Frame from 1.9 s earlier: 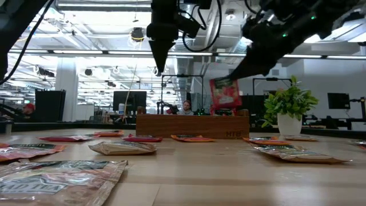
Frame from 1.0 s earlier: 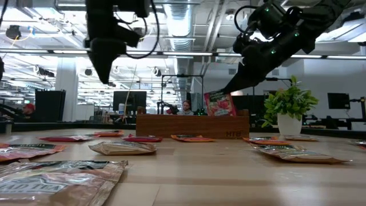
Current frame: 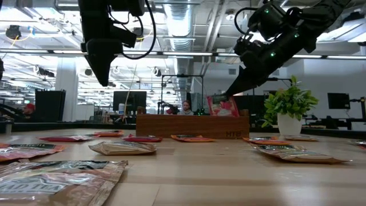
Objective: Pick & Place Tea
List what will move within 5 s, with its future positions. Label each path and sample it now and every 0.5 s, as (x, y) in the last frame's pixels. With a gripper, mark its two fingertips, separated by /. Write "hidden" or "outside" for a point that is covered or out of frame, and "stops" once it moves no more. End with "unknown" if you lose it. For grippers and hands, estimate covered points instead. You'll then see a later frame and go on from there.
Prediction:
red tea packet: (223, 109) (223, 115) (224, 121) stops
red tea packet: (67, 138) (67, 138) (67, 138) (67, 138) (67, 138) (69, 137) (70, 136) (72, 136) (61, 127) (96, 91) (146, 65)
robot's left gripper: (103, 84)/(104, 86) (103, 84)/(105, 86) (120, 86)/(118, 84) (68, 113)/(63, 110) (82, 124)/(77, 124) (83, 127)/(79, 128) (77, 137)/(72, 138) (64, 144)/(63, 144) (50, 124)/(50, 124) (97, 76)/(97, 76) (155, 49)/(155, 49)
robot's right gripper: (226, 95)/(227, 95) (225, 91)/(226, 91) (238, 80)/(238, 82) (250, 79)/(249, 81) (254, 82)/(254, 84) (253, 84)/(253, 87) (248, 80)/(249, 83) (246, 78)/(247, 81) (247, 78)/(247, 81) (233, 64)/(234, 68) (215, 39)/(216, 45)

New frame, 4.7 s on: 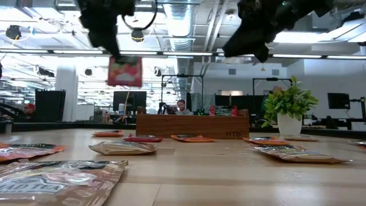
red tea packet: (125, 71) (160, 62) (194, 52) (205, 48) (211, 45) (213, 43) (211, 45) (213, 54) (223, 81) (227, 89) (228, 97)
robot's left gripper: (122, 58)/(122, 58) (171, 45)/(171, 45) (189, 38)/(189, 38) (198, 35)/(198, 35) (202, 30)/(202, 30) (202, 30)/(202, 30) (199, 34)/(199, 34) (189, 42)/(189, 42) (136, 68)/(136, 68) (106, 86)/(106, 86) (89, 84)/(89, 84)
robot's right gripper: (223, 51)/(224, 56) (214, 40)/(216, 46) (213, 33)/(215, 46) (212, 32)/(214, 45) (212, 30)/(212, 37) (212, 33)/(212, 33) (212, 35)/(212, 35) (213, 42)/(213, 42) (225, 73)/(225, 73) (231, 82)/(231, 82) (226, 88)/(226, 88)

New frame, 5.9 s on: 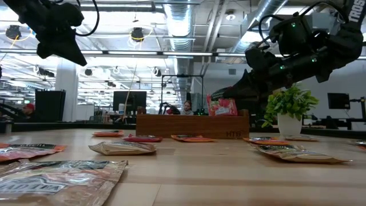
red tea packet: (222, 108) (223, 112) (223, 116) (224, 121) stops
red tea packet: (142, 138) (142, 138) (142, 138) (142, 138) (142, 138) (142, 138) (142, 138) (142, 138) (142, 138) (125, 140) (110, 141)
robot's left gripper: (87, 64)/(87, 64) (86, 65)/(86, 65) (84, 66)/(84, 66) (83, 66)/(83, 66) (85, 64)/(85, 64) (114, 86)/(114, 86) (137, 97)/(137, 97) (144, 111)/(144, 111) (146, 119)/(146, 119) (134, 141)/(134, 141) (128, 115)/(128, 115)
robot's right gripper: (223, 97)/(223, 97) (223, 97)/(223, 97) (222, 96)/(224, 98) (216, 84)/(218, 88) (227, 46)/(227, 52) (255, 48)/(254, 54) (268, 36)/(266, 43) (281, 33)/(278, 41) stops

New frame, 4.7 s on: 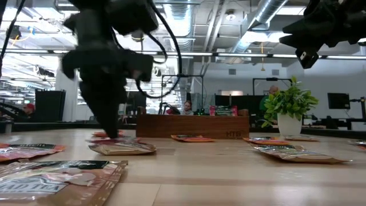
red tea packet: (113, 141) (109, 141) (109, 141) (109, 141) (109, 141) (109, 141) (109, 141) (109, 141) (109, 140) (119, 127) (144, 96)
robot's left gripper: (118, 136)/(118, 136) (122, 118)/(122, 118) (124, 118)/(124, 118) (124, 119)/(124, 119) (128, 120)/(128, 120) (131, 119)/(131, 119) (132, 119)/(132, 118) (132, 119)/(131, 118) (128, 124)/(125, 123) (118, 145)/(114, 146) (122, 132)/(122, 132)

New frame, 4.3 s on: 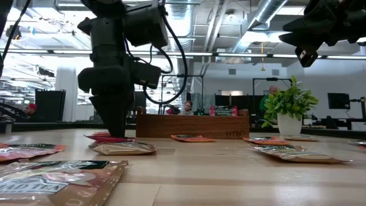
red tea packet: (109, 139) (134, 108) (159, 77) (184, 46) (195, 45) (197, 45) (198, 45) (200, 45) (201, 50) (208, 65) (220, 89)
robot's left gripper: (121, 142)/(118, 144) (118, 143)/(117, 143) (126, 108)/(126, 108) (185, 46)/(185, 46) (196, 43)/(196, 43) (197, 42)/(197, 42) (197, 41)/(197, 41) (199, 39)/(199, 39) (199, 39)/(199, 39) (177, 48)/(179, 52) (132, 67)/(134, 72)
robot's right gripper: (282, 31)/(278, 38) (282, 30)/(278, 38) (282, 30)/(278, 38) (266, 26)/(263, 36) (226, 29)/(227, 42) (202, 27)/(204, 39) (200, 33)/(202, 43) (202, 38)/(202, 39) (203, 41)/(203, 41) (213, 63)/(213, 63) (222, 82)/(222, 82)

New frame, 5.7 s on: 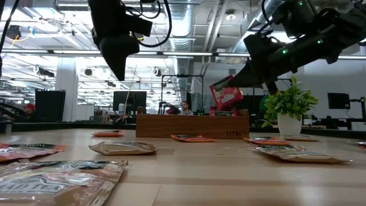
red tea packet: (226, 93) (223, 98) (222, 102) (223, 108) (224, 116) stops
robot's left gripper: (119, 75)/(121, 80) (118, 74)/(120, 78) (118, 73)/(121, 78) (120, 73)/(122, 78) (120, 73)/(123, 78) (118, 73)/(120, 78) (100, 94)/(101, 100) (103, 89)/(106, 94) stops
robot's right gripper: (228, 86)/(228, 86) (223, 93)/(223, 93) (224, 97)/(224, 97) (224, 96)/(224, 96) (222, 94)/(226, 97) (242, 71)/(244, 73) (327, 96)/(325, 101) outside outside outside outside

